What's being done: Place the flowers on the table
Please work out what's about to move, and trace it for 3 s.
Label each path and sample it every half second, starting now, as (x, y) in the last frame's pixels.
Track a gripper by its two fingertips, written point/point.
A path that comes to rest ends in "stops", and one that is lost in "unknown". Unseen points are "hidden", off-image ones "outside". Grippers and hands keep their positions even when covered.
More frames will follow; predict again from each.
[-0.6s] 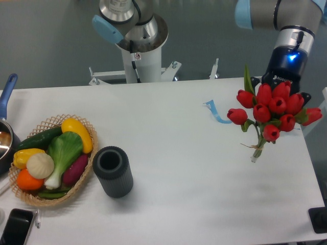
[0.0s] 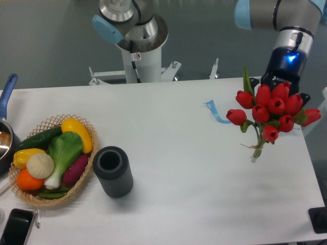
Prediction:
red tulip bouquet: (270, 113) (260, 122) (250, 131) (229, 155) (214, 179) (212, 193) (212, 193)
gripper: (273, 131)/(255, 125) (275, 131)/(257, 126) (269, 131)/(251, 128) (245, 155)/(231, 150) (231, 173)/(220, 167) (237, 181)/(212, 166) (286, 150)/(255, 136)

